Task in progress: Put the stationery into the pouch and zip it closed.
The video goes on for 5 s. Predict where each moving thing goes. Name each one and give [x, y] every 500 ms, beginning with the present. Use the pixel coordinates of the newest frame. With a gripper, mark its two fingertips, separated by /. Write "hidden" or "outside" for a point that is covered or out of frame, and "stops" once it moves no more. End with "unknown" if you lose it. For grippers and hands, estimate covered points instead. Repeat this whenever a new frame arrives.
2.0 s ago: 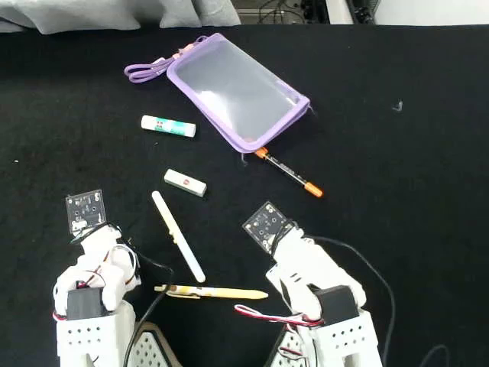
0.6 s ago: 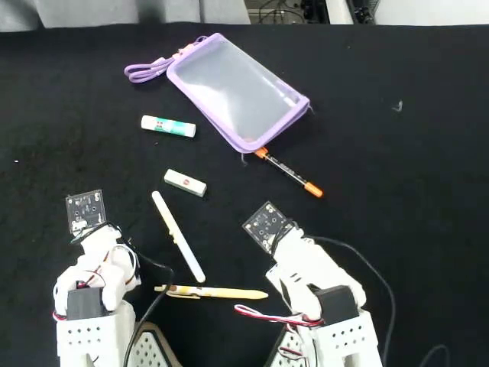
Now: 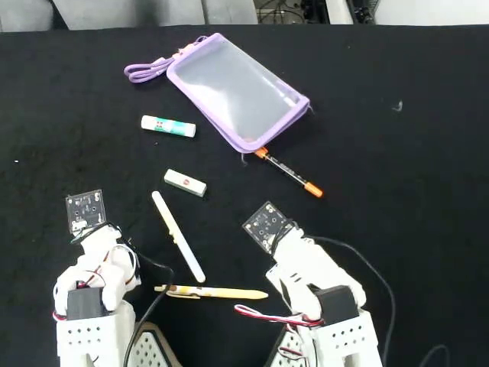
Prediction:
right gripper: [269, 242]/[276, 237] [269, 242]/[276, 237] [269, 242]/[276, 237] [269, 242]/[276, 237] [269, 242]/[276, 237] [269, 242]/[276, 237] [269, 241]/[276, 236] [325, 170]/[372, 161] [321, 100]/[367, 124] [305, 107]/[335, 129] [301, 107]/[329, 130]

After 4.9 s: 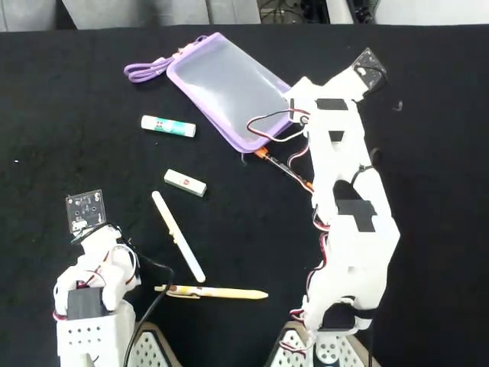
left gripper: [96, 236]/[104, 234] [87, 240]/[94, 237] [47, 256]/[53, 252] stops
right gripper: [301, 107]/[329, 130] [300, 107]/[328, 130] [298, 106]/[325, 128] [304, 107]/[323, 123] [306, 108]/[316, 116] [306, 108]/[313, 113] stops

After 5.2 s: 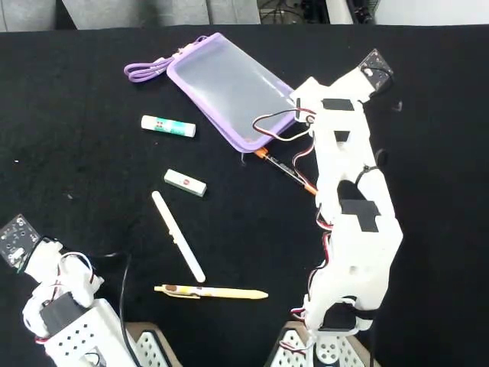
purple zip pouch: [238, 93] [238, 93] [238, 93] [238, 93] [238, 93] [238, 93] [237, 92] [236, 90] [229, 88] [240, 101] [274, 143]
green and white glue stick: [168, 126] [168, 126] [168, 126] [168, 126] [168, 126] [168, 126] [168, 126] [168, 126] [168, 126] [168, 126] [163, 138]
right gripper: [306, 108]/[313, 113] [306, 108]/[313, 113] [307, 106]/[320, 117] [307, 106]/[326, 121] [310, 98]/[333, 117] [301, 94]/[328, 114] [281, 107]/[308, 126] [280, 112]/[305, 129] [280, 114]/[290, 122] [287, 112]/[294, 116] [321, 141]/[327, 145]

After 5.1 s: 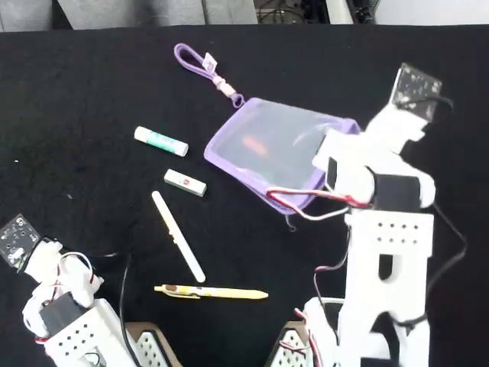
purple zip pouch: [281, 153] [307, 165] [319, 173] [311, 191] [288, 219] [241, 226] [188, 245] stops
orange-capped marker: [285, 168] [287, 170] [289, 171] [289, 171] [289, 171] [289, 171] [289, 171] [289, 171] hidden [289, 175] [289, 180]
left gripper: [46, 257]/[52, 252] [74, 243]/[82, 239] [97, 204]/[110, 200] [116, 158]/[143, 151] [149, 149]/[187, 137] [163, 122]/[194, 107] [56, 90]/[82, 71] [72, 116]/[98, 98] [78, 122]/[103, 106] [79, 122]/[105, 106] [83, 123]/[110, 107]
right gripper: [329, 149]/[335, 153] [351, 151]/[360, 154] [352, 150]/[362, 151] [332, 164]/[341, 162] [330, 192]/[338, 189] [330, 186]/[340, 183] [328, 154]/[350, 151] [278, 128]/[304, 127] [266, 138]/[290, 135] [260, 139]/[279, 135] [266, 129]/[287, 126]

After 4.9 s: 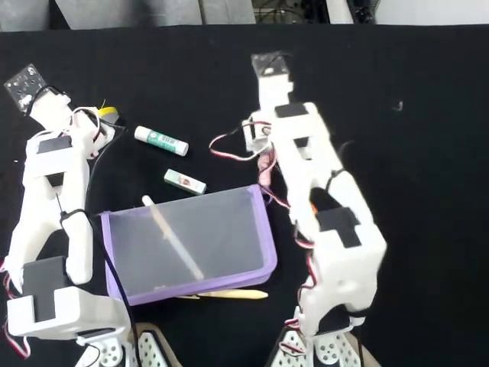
purple zip pouch: [188, 245] [188, 245] [188, 245] [188, 245] [197, 236] [220, 213] [243, 190] [227, 200] [241, 145] [233, 195] [243, 210]
white pen: [173, 239] [173, 239] [173, 239] [173, 239] [176, 236] [186, 228] [196, 221] stops
left gripper: [83, 122]/[109, 107] [87, 124]/[114, 109] [87, 124]/[115, 108] [87, 124]/[115, 108] [91, 125]/[119, 109] [101, 127]/[129, 113] [112, 130]/[140, 116] [112, 130]/[140, 116] [107, 130]/[135, 116] [107, 130]/[135, 116] [124, 116]/[153, 109]
right gripper: [261, 130]/[281, 126] [284, 126]/[309, 125] [265, 130]/[290, 127] [263, 127]/[280, 124] [265, 103]/[274, 101] [264, 56]/[274, 52] [262, 9]/[274, 3] [225, 3]/[238, 0] [228, 0]/[241, 0] [195, 49]/[212, 37] [225, 64]/[243, 54]

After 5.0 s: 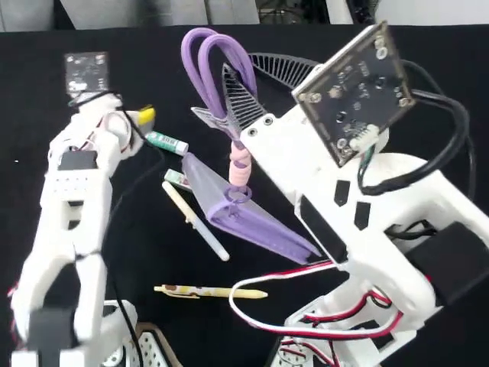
purple zip pouch: [243, 210] [237, 214] [229, 205] [231, 196] [232, 202] [235, 211] [233, 214] [229, 197] [234, 197] [241, 202] [246, 205]
left gripper: [124, 116]/[153, 109] [128, 135]/[157, 128] [131, 155]/[157, 172] [139, 169]/[175, 203] [156, 178]/[193, 218] [182, 186]/[217, 232] [200, 197]/[235, 243] [202, 196]/[216, 224] [209, 198]/[225, 227] [219, 202]/[242, 238] [225, 205]/[253, 245]
right gripper: [225, 64]/[243, 54] [228, 52]/[244, 43] [230, 42]/[246, 34] [243, 26]/[258, 20] [230, 44]/[244, 37] [212, 73]/[226, 66] [213, 75]/[227, 67] [232, 59]/[245, 52] [233, 59]/[246, 52] [228, 64]/[241, 57] [225, 67]/[238, 60]

